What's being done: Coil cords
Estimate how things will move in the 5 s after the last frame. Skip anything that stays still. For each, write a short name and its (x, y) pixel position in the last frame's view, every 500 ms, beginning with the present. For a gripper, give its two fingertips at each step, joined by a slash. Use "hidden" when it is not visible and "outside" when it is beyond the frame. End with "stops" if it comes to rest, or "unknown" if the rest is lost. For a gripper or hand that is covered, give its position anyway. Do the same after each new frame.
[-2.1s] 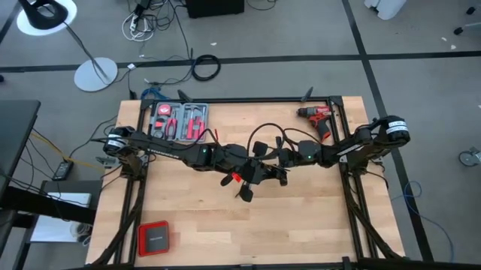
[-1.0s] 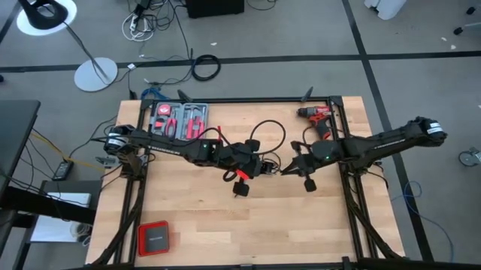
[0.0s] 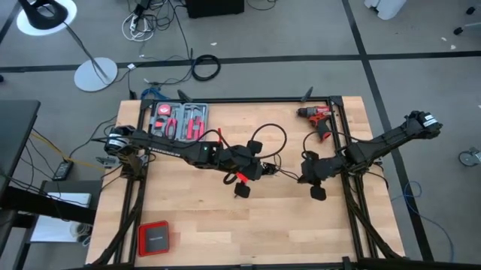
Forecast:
thin black cord: (277, 168) (278, 166) (278, 164) (273, 162) (268, 163) (265, 164) (265, 165) (266, 167) (266, 168) stops
robot's left gripper: (268, 172)/(268, 172) (264, 168)/(264, 168) (262, 171)/(262, 171) (263, 175)/(263, 175) (263, 180)/(263, 180) (261, 184)/(261, 184) (262, 187)/(262, 187) (269, 174)/(269, 174) (269, 171)/(269, 171) (273, 169)/(273, 169) (274, 167)/(274, 167)
robot's right gripper: (299, 182)/(299, 182) (302, 194)/(302, 194) (292, 170)/(292, 170) (278, 160)/(278, 160) (261, 159)/(261, 159) (258, 167)/(258, 167) (260, 170)/(260, 170) (262, 171)/(262, 171) (270, 177)/(269, 175) (269, 171)/(269, 169) (267, 170)/(267, 170)

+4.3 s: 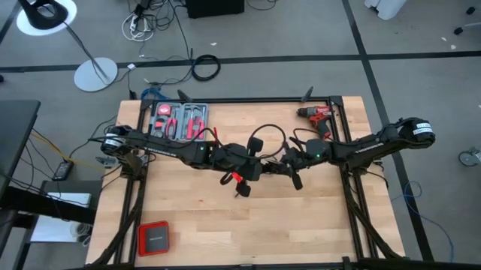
robot's left gripper: (271, 170)/(271, 170) (274, 167)/(274, 167) (269, 169)/(269, 169) (259, 168)/(259, 168) (257, 171)/(257, 171) (255, 175)/(255, 175) (259, 182)/(259, 182) (259, 188)/(259, 188) (264, 178)/(264, 178) (268, 181)/(268, 181) (271, 180)/(271, 180)
robot's right gripper: (270, 172)/(269, 170) (268, 171)/(267, 169) (270, 172)/(270, 171) (279, 177)/(279, 177) (278, 168)/(278, 167) (278, 165)/(278, 165) (265, 162)/(265, 162) (259, 167)/(259, 167) (260, 165)/(260, 165) (262, 171)/(261, 168) (265, 172)/(263, 169)

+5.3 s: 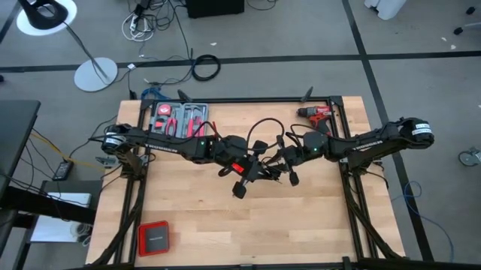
robot's left gripper: (272, 178)/(272, 178) (274, 177)/(274, 177) (273, 175)/(273, 175) (273, 174)/(273, 174) (274, 173)/(274, 173) (278, 173)/(278, 173) (281, 170)/(281, 170) (283, 168)/(283, 168) (279, 171)/(279, 171) stops
robot's right gripper: (264, 168)/(263, 165) (265, 165)/(265, 161) (269, 162)/(269, 160) (270, 157)/(270, 151) (269, 157)/(270, 151) (267, 160)/(268, 155) (266, 165)/(265, 159) (265, 160)/(265, 154) stops

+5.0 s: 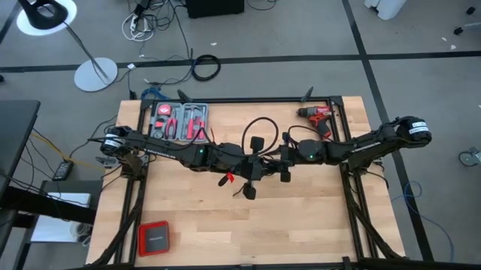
thin black cord: (264, 168) (269, 172) (277, 176) (281, 177) (282, 176) (284, 171) (285, 172) (282, 171) (276, 173) (268, 176) (266, 173)
robot's left gripper: (279, 169)/(279, 169) (277, 170)/(277, 170) (269, 170)/(269, 170) (263, 166)/(263, 166) (254, 161)/(254, 161) (250, 164)/(250, 164) (247, 166)/(247, 166) (250, 169)/(250, 169) (249, 183)/(249, 183) stops
robot's right gripper: (264, 159)/(264, 155) (270, 163)/(270, 163) (284, 167)/(284, 167) (287, 170)/(287, 170) (289, 172)/(289, 172) (285, 164)/(285, 164) (290, 167)/(290, 167) (295, 170)/(295, 170) (282, 164)/(282, 164) (265, 171)/(264, 171) (268, 165)/(268, 165)

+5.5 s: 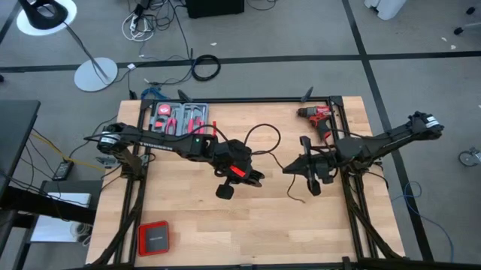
thin black cord: (283, 170) (274, 170) (279, 178) (285, 185) (290, 185) (292, 182) (286, 176) (281, 173) (275, 171) (274, 173) (273, 175)
robot's left gripper: (250, 183)/(250, 183) (252, 184)/(252, 184) (259, 174)/(259, 174) (261, 169)/(261, 169) (261, 168)/(261, 168) (259, 168)/(259, 168) (258, 169)/(258, 169) (257, 169)/(257, 169) (256, 179)/(256, 179) (259, 180)/(259, 180) (262, 181)/(262, 181)
robot's right gripper: (283, 171)/(283, 171) (274, 169)/(274, 169) (279, 185)/(279, 185) (283, 188)/(283, 188) (291, 183)/(290, 183) (295, 180)/(295, 180) (289, 172)/(289, 172) (282, 176)/(282, 176) (273, 164)/(273, 164) (260, 160)/(260, 160) (255, 167)/(254, 166)

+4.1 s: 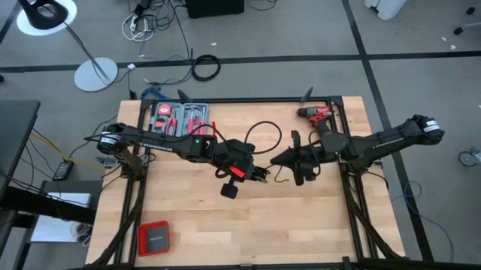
robot's left gripper: (256, 180)/(256, 180) (259, 181)/(259, 181) (263, 180)/(263, 180) (263, 175)/(263, 175) (263, 172)/(263, 172) (264, 171)/(264, 171) (265, 171)/(265, 171) (270, 168)/(270, 168) (272, 165)/(272, 165) stops
robot's right gripper: (271, 162)/(271, 162) (257, 161)/(257, 161) (255, 168)/(255, 168) (260, 173)/(260, 172) (268, 177)/(267, 174) (269, 174)/(269, 172) (269, 170)/(269, 168) (268, 168)/(268, 166) stops

